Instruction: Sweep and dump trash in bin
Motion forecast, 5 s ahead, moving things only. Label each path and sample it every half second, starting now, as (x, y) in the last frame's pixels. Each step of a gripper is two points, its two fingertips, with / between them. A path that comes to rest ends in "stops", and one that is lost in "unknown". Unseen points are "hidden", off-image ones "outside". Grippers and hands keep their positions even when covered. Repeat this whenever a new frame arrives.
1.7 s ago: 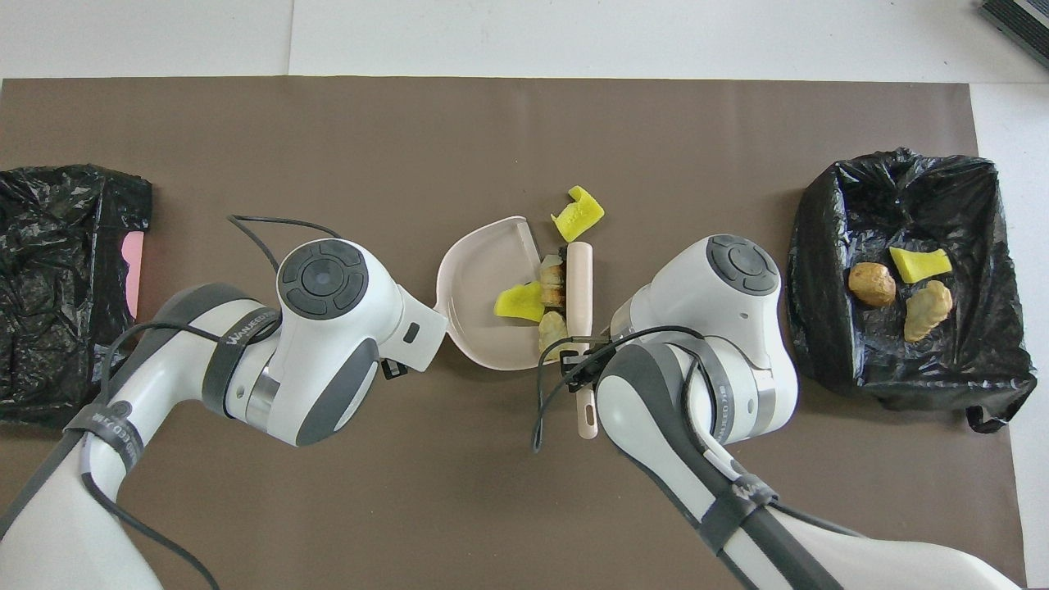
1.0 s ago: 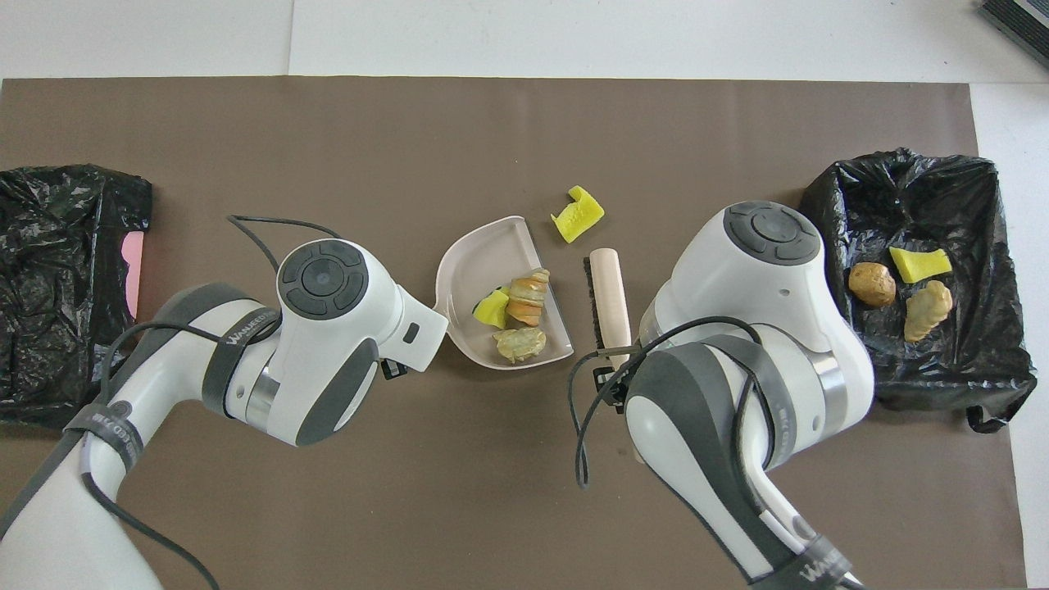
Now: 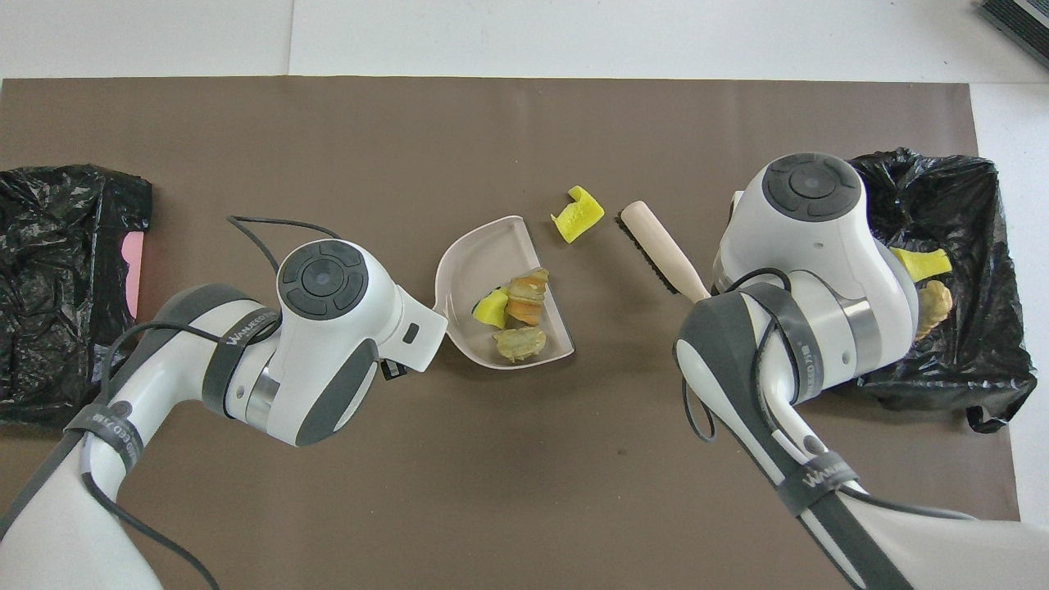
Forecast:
beige dustpan: (487, 297) (487, 297) (487, 297) (487, 297) (486, 297) (482, 296) (475, 291) (394, 282) (184, 272) (29, 257) hidden
beige hand brush: (685, 277) (666, 248) (646, 219) (611, 252) (576, 309) (568, 341) (586, 354) (566, 413) (545, 473) (538, 494) (542, 492)
notched yellow-green sponge piece: (577, 215) (577, 215) (577, 215) (551, 235) (509, 270) (493, 279) (487, 261) (413, 246) (210, 235) (31, 223) hidden
tapered yellow sponge piece: (492, 308) (492, 308) (492, 308) (491, 311) (487, 321) (481, 332) (470, 327) (380, 315) (168, 310) (10, 305) hidden
orange striped bread roll: (528, 297) (528, 297) (528, 297) (527, 299) (523, 309) (516, 315) (512, 309) (433, 302) (233, 292) (70, 277) hidden
pale tan food piece: (520, 343) (520, 343) (520, 343) (520, 343) (519, 347) (515, 349) (508, 346) (420, 341) (217, 336) (59, 326) hidden
robot's left gripper: (392, 342)/(385, 322) (391, 342)/(385, 322) (391, 342)/(385, 322) (391, 342)/(385, 322) (391, 342)/(384, 322) (389, 342)/(383, 322) (385, 340)/(378, 320) (295, 314)/(291, 292) (66, 312)/(63, 287) outside outside
robot's right gripper: (729, 321)/(714, 331) (691, 259)/(679, 270) (685, 249)/(672, 260) (649, 286)/(636, 295) (600, 355)/(587, 364) (609, 387)/(593, 394) (611, 409)/(592, 411) (577, 475)/(558, 475) (555, 535)/(536, 533) (543, 550)/(525, 548) (549, 546)/(531, 545)

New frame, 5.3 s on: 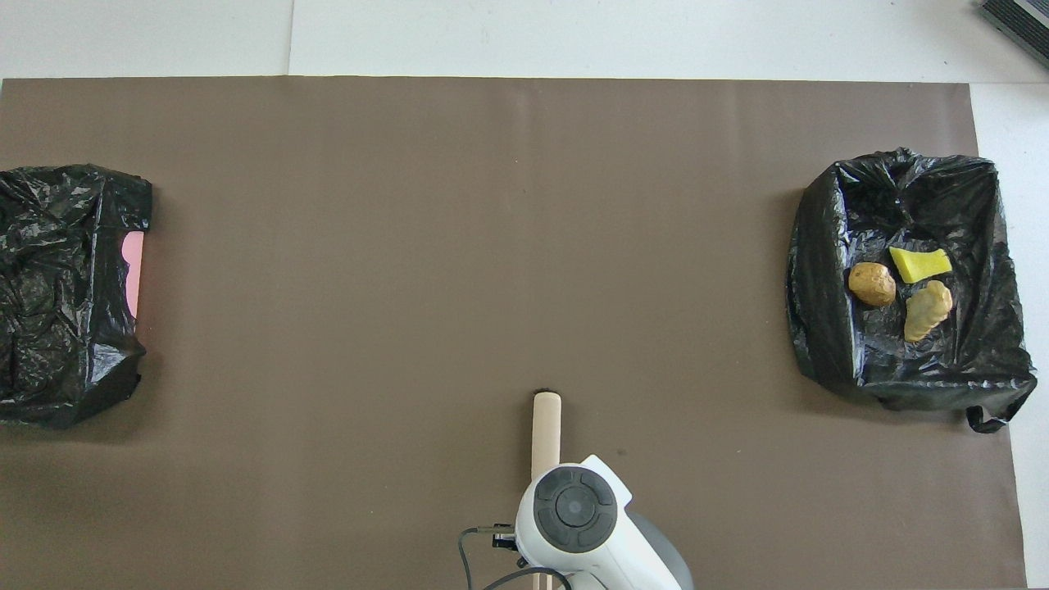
beige dustpan: hidden hidden hidden hidden hidden (13, 262) (71, 209) (212, 179) (376, 185) (498, 210) (543, 223)
tapered yellow sponge piece: hidden hidden hidden (14, 305) (48, 289) (49, 285) (49, 285) (49, 285) hidden (49, 285) (49, 285)
robot's left gripper: outside outside outside outside outside outside outside (129, 284)/(104, 269) (346, 287)/(321, 280) (494, 303)/(471, 301) (546, 301)/(525, 300)
robot's right gripper: (553, 544)/(532, 543) (576, 511)/(513, 509) (616, 428)/(551, 424) (667, 352)/(597, 345) (770, 314)/(688, 306) (807, 308)/(719, 297) (903, 293)/(810, 279) (1011, 282)/(917, 278) (1037, 299)/(942, 293) outside/(970, 289) outside/(969, 288)

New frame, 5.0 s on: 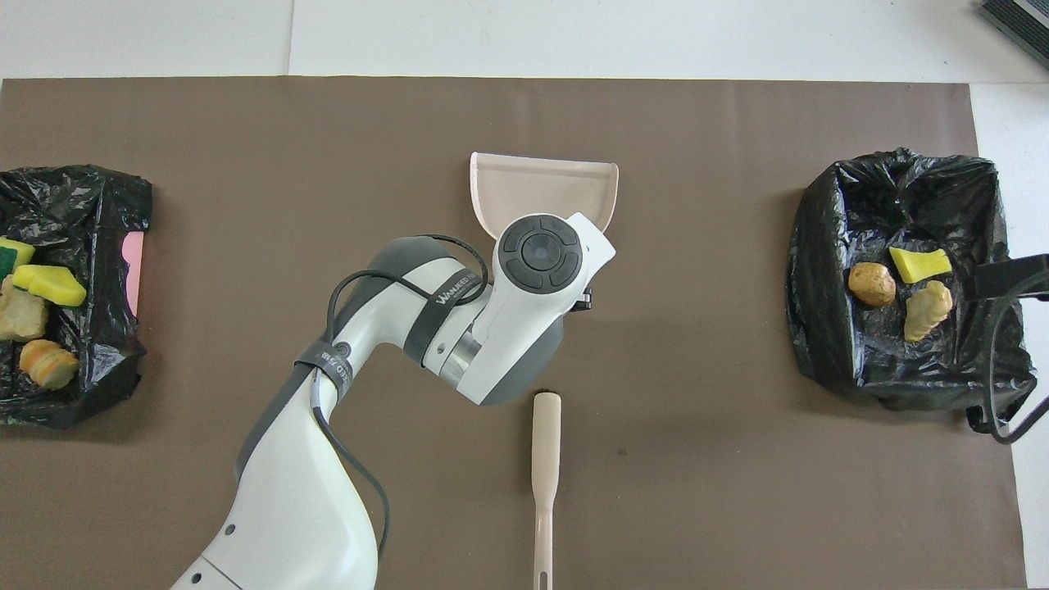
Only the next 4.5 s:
robot's left gripper: (546, 301)/(525, 300) (560, 293)/(512, 291) (481, 268)/(414, 267) (264, 239)/(187, 227) (81, 255)/outside (10, 295)/outside (3, 334)/outside (8, 337)/outside (6, 320)/outside (5, 319)/outside
robot's right gripper: outside/(969, 288) outside/(973, 291) outside/(977, 303) outside/(965, 318) stops

